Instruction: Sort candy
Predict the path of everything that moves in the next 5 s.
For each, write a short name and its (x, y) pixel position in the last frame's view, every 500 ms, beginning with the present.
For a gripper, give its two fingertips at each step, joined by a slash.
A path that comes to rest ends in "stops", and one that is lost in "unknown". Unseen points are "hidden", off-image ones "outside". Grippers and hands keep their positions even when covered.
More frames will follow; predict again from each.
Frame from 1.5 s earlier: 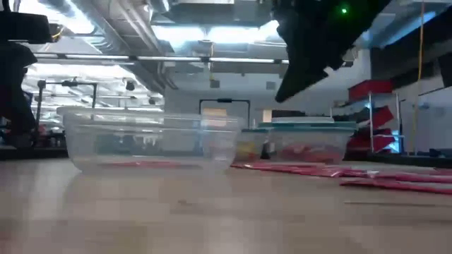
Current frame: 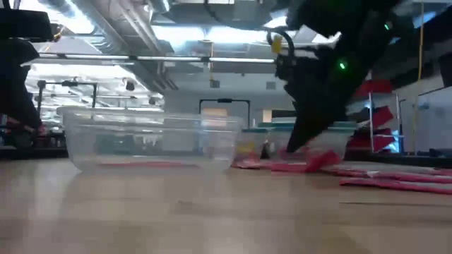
clear plastic container: (152, 140) (152, 140) (152, 140) (152, 140) (152, 140) (152, 140) (152, 140) (152, 140) (152, 140) (137, 140) (133, 140)
pink candy packet: (300, 165) (299, 165) (299, 164) (286, 149) (228, 75) (189, 92) (153, 132) (132, 156) (132, 157) (122, 157) (119, 157)
robot's left gripper: (38, 125)/(38, 125) (38, 125)/(38, 125) (39, 124)/(39, 124) (39, 125)/(39, 125) (39, 125)/(39, 125) (42, 124)/(42, 124) (21, 130)/(21, 130) (24, 130)/(24, 130) (37, 125)/(37, 125) (7, 132)/(7, 132) (8, 132)/(8, 132)
robot's right gripper: (290, 149)/(290, 149) (298, 147)/(299, 146) (319, 177)/(321, 175) (313, 148)/(313, 148) (237, 61)/(237, 61) (193, 102)/(193, 102) (162, 115)/(162, 110) (231, 73)/(234, 70) (250, 136)/(258, 134) (220, 148)/(231, 145) (239, 167)/(253, 164)

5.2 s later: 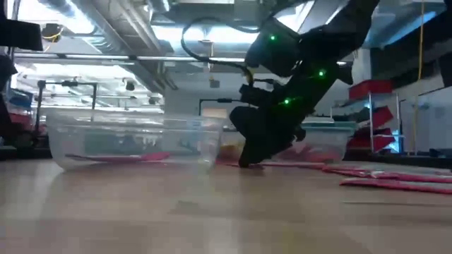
pink candy packet: (239, 164) (228, 119) (217, 73) (151, 89) (136, 140) (137, 156) (134, 158) stops
pink candy packet: (338, 167) (338, 167) (338, 167) (338, 167) (338, 167) (338, 167) (338, 167) (338, 167) (329, 167) (311, 144) (270, 102)
pink and silver candy packet: (369, 171) (369, 171) (369, 171) (369, 171) (369, 171) (369, 171) (369, 171) (369, 171) (368, 170) (360, 152) (321, 153)
pink candy packet: (371, 174) (371, 174) (371, 174) (371, 174) (371, 174) (371, 174) (371, 174) (371, 174) (369, 174) (355, 173) (347, 173)
robot's left gripper: (9, 131)/(9, 131) (12, 131)/(12, 131) (17, 129)/(17, 129) (18, 127)/(18, 127) (21, 128)/(21, 128) (21, 129)/(21, 129) (28, 127)/(28, 127) (40, 122)/(40, 122) (40, 122)/(40, 122) (40, 123)/(40, 123) (4, 135)/(4, 135)
robot's right gripper: (247, 173)/(257, 170) (287, 161)/(288, 161) (242, 89)/(242, 89) (169, 87)/(169, 87) (163, 123)/(160, 120) (187, 59)/(187, 48) (322, 80)/(317, 79) (317, 151)/(326, 150) (317, 176)/(325, 174) (300, 156)/(300, 156) (249, 76)/(250, 76)

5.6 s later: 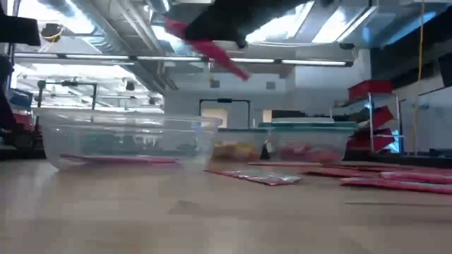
pink candy packet: (205, 47) (142, 99) (128, 122) (124, 139) (121, 155) stops
pink candy packet: (345, 173) (345, 173) (345, 173) (345, 173) (345, 173) (341, 174) (338, 174) (326, 172) (311, 170) (296, 168) (239, 89)
robot's left gripper: (13, 125)/(13, 125) (16, 127)/(16, 127) (16, 128)/(16, 128) (15, 131)/(15, 131) (24, 127)/(24, 127) (29, 127)/(29, 127) (29, 128)/(29, 128) (29, 128)/(29, 128) (28, 128)/(28, 128) (28, 129)/(28, 129) (22, 131)/(22, 131)
robot's right gripper: (185, 32)/(185, 32) (113, 88)/(114, 88) (111, 100)/(116, 98) (192, 15)/(190, 20) (340, 87)/(334, 84) (372, 154)/(339, 146) (354, 183)/(328, 177) (306, 168)/(303, 168) (309, 160)/(291, 156) (303, 188)/(299, 187) (265, 107)/(265, 107)

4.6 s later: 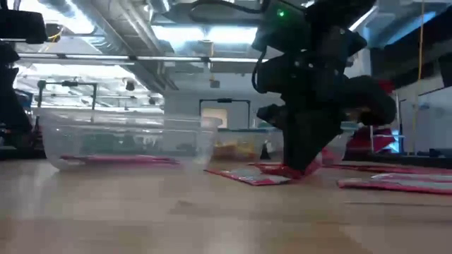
pink and silver candy packet: (249, 177) (249, 177) (249, 177) (249, 177) (249, 177) (249, 177) (249, 177) (250, 175) (252, 173) (234, 66) (208, 11)
pink candy packet: (293, 167) (226, 70) (150, 77) (130, 141) (130, 150) (130, 151) (130, 153) stops
robot's left gripper: (28, 129)/(28, 129) (10, 134)/(10, 134) outside (3, 133)/(3, 133) (4, 134)/(4, 134) (9, 134)/(9, 134) (9, 134)/(9, 134) (14, 132)/(14, 132) (15, 132)/(15, 132) (17, 132)/(17, 132) (20, 131)/(20, 131)
robot's right gripper: (300, 186)/(299, 186) (241, 78)/(241, 78) (126, 64)/(126, 64) (115, 100)/(124, 102) outside/(163, 5) (290, 59)/(270, 63) (258, 118)/(245, 119) (263, 170)/(248, 164) (276, 207)/(268, 200) (263, 61)/(263, 62) outside

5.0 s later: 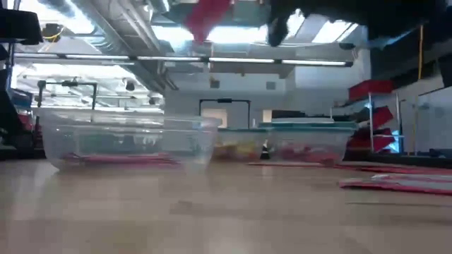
clear plastic container: (127, 140) (127, 140) (144, 140) (144, 140) (144, 140) (144, 140) (144, 140) (144, 140) (145, 140) (153, 140) (158, 140)
pink candy packet: (117, 159) (117, 159) (130, 159) (130, 159) (130, 159) (130, 159) (130, 159) (130, 159) (131, 160) (139, 160) (144, 160)
pink candy packet: (133, 159) (133, 159) (145, 159) (145, 159) (145, 159) (145, 159) (145, 159) (145, 159) (146, 160) (152, 160) (157, 160)
pink candy packet: (121, 157) (121, 157) (134, 159) (134, 159) (134, 159) (134, 159) (134, 159) (134, 159) (135, 159) (142, 159) (147, 159)
pink and silver candy packet: (208, 11) (117, 66) (146, 137) (125, 105) (136, 122) (154, 120) (172, 119) (127, 78) (110, 114) (121, 141) (137, 149)
pink candy packet: (129, 157) (129, 157) (140, 158) (140, 158) (140, 158) (140, 158) (140, 158) (140, 158) (141, 158) (148, 159) (153, 159)
robot's left gripper: (20, 131)/(20, 131) (22, 130)/(22, 130) (24, 130)/(24, 130) (27, 128)/(27, 128) (28, 128)/(28, 128) (28, 128)/(28, 128) (28, 128)/(28, 128) (31, 127)/(31, 127) stops
robot's right gripper: outside (131, 25)/(131, 25) (141, 109)/(141, 109) (118, 46)/(118, 46) (133, 93)/(135, 97) (144, 99)/(144, 100) (189, 92)/(189, 92) (146, 44)/(146, 44) (117, 59)/(117, 59) (147, 122)/(149, 125) (181, 78)/(186, 85)

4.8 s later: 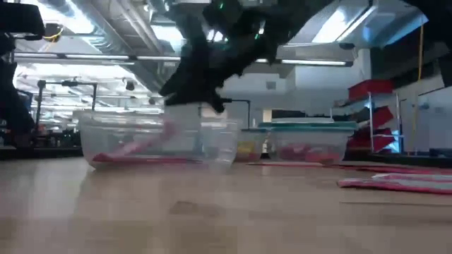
pink and silver candy packet: (136, 145) (140, 155) stops
pink candy packet: (420, 171) (420, 171) (420, 171) (420, 171) (394, 148) (362, 119) (215, 47) (157, 121) (155, 132) (153, 143) (152, 154)
robot's left gripper: (31, 127)/(31, 127) (31, 128)/(31, 128) (44, 124)/(44, 124) (54, 127)/(54, 127) stops
robot's right gripper: (159, 91)/(163, 99) (239, 57)/(237, 63) (381, 129)/(376, 126) (432, 155)/(431, 154) (429, 180)/(429, 180) (370, 117)/(370, 117) (229, 43)/(229, 44) (170, 108)/(170, 108) (171, 122)/(169, 120) (257, 70)/(250, 73) outside

